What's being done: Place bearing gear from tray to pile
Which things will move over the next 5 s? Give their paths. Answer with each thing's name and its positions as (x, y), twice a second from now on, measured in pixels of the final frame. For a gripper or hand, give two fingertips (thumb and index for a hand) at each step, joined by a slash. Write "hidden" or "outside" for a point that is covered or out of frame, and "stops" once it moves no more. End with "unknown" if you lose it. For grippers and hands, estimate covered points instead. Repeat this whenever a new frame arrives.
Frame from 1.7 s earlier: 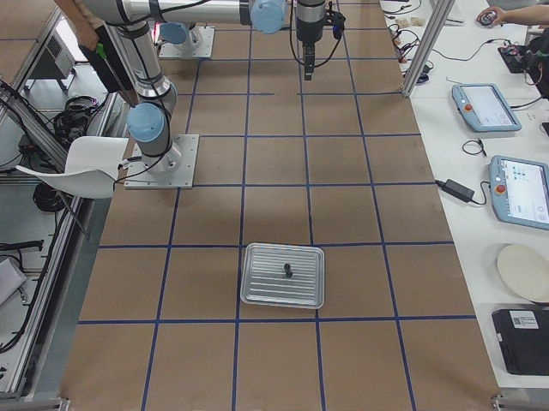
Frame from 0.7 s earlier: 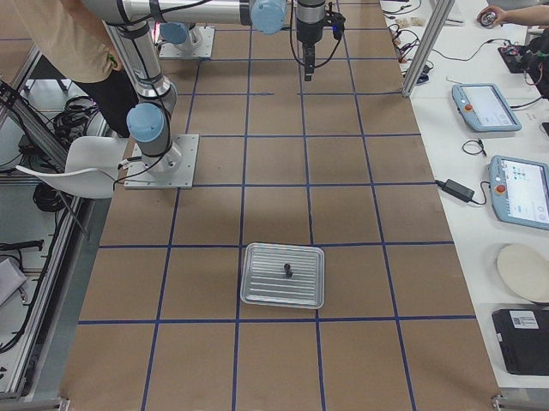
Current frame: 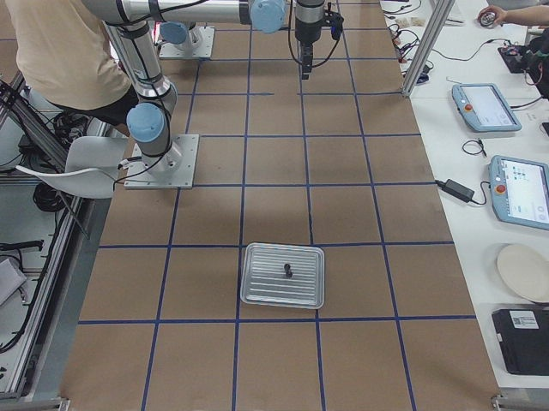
small black bearing gear: (289, 274) (289, 274) (289, 274) (289, 274) (289, 274) (289, 274) (289, 274) (289, 274) (290, 274) (291, 258) (293, 224)
human hand on the right: (486, 25)/(478, 19) (486, 25)/(478, 19) (486, 25)/(478, 19) (488, 24)/(480, 17) (489, 24)/(481, 16) (491, 23)/(484, 14) (516, 20)/(511, 12) outside outside outside outside
robot's right gripper: (304, 61)/(305, 78) (305, 63)/(306, 81) (303, 110)/(306, 131) (294, 195)/(307, 220) (284, 246)/(310, 262) (281, 268)/(307, 273) (279, 270)/(301, 274) (281, 271)/(300, 274) (283, 272)/(300, 274) (289, 274)/(295, 275) (289, 261)/(296, 262)

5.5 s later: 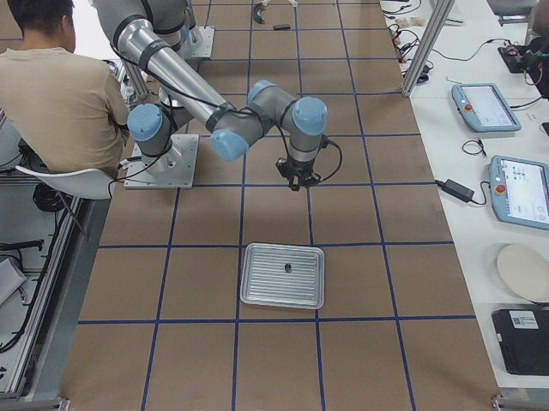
small black bearing gear: (296, 188) (298, 122) (298, 107) (297, 99) (297, 92) (297, 92) hidden hidden (297, 92) stops
robot's left gripper: outside outside outside outside outside outside (292, 20)/(294, 30) (286, 59)/(287, 73) (292, 74)/(292, 88) (295, 81)/(296, 94) (295, 84)/(296, 97)
robot's right gripper: (292, 186)/(298, 189) (296, 116)/(300, 120) (300, 87)/(301, 91) (298, 85)/(298, 89) (298, 81)/(299, 92) (302, 76)/(307, 92) (296, 104)/(306, 122) (284, 171)/(299, 190) (281, 233)/(296, 253) (281, 251)/(295, 270) (286, 261)/(295, 274)

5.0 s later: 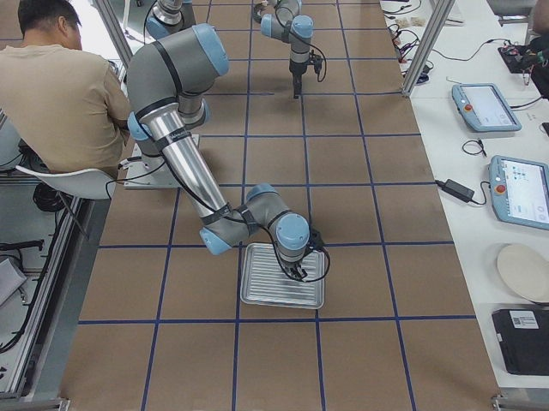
small black bearing gear: (297, 92) (300, 86) (304, 80) (307, 70) hidden hidden hidden hidden hidden hidden hidden
small black bearing gear: hidden hidden (299, 202) (299, 172) (299, 125) (299, 104) (298, 99) stops
robot's left gripper: (295, 84)/(296, 97) (297, 88)/(297, 95) (301, 85)/(301, 89) (309, 61)/(309, 64) (308, 35)/(308, 37) (303, 22)/(302, 24) (297, 15)/(297, 17) (289, 14)/(289, 17) (293, 7)/(293, 15) (307, 25)/(308, 35) (310, 55)/(313, 65)
robot's right gripper: (286, 261)/(295, 274) (287, 265)/(291, 270) (293, 230)/(297, 236) (295, 162)/(297, 168) (297, 115)/(296, 120) (300, 93)/(298, 97) (300, 91)/(298, 95) (304, 87)/(301, 97) (325, 71)/(325, 85) (315, 53)/(315, 69) (309, 62)/(310, 78)

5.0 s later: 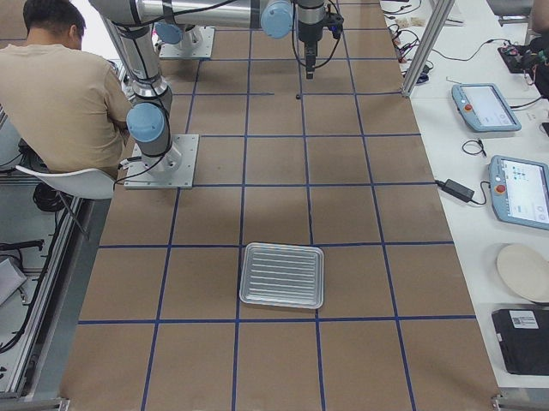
robot's left gripper: (310, 53)/(313, 62) (305, 73)/(307, 83) (298, 84)/(300, 96) (295, 89)/(296, 102) (298, 92)/(299, 102) (301, 91)/(302, 100) (299, 92)/(300, 100) (299, 92)/(300, 99) (300, 94)/(300, 97) (305, 79)/(305, 82) (309, 42)/(309, 45)

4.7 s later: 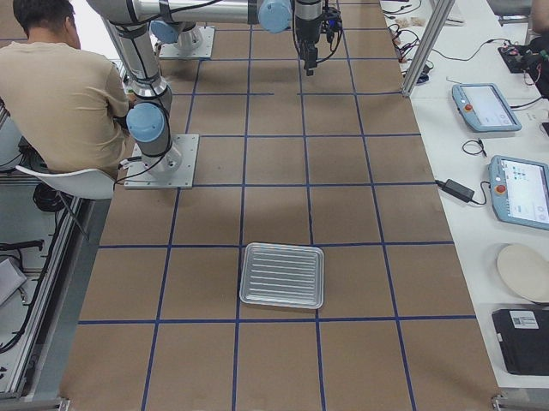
robot's left gripper: (307, 66)/(307, 69) (308, 33)/(307, 36) (300, 18)/(299, 21) (289, 14)/(288, 16) (285, 12)/(285, 14) (287, 7)/(285, 12) (296, 1)/(294, 11) (304, 3)/(305, 14) outside outside outside

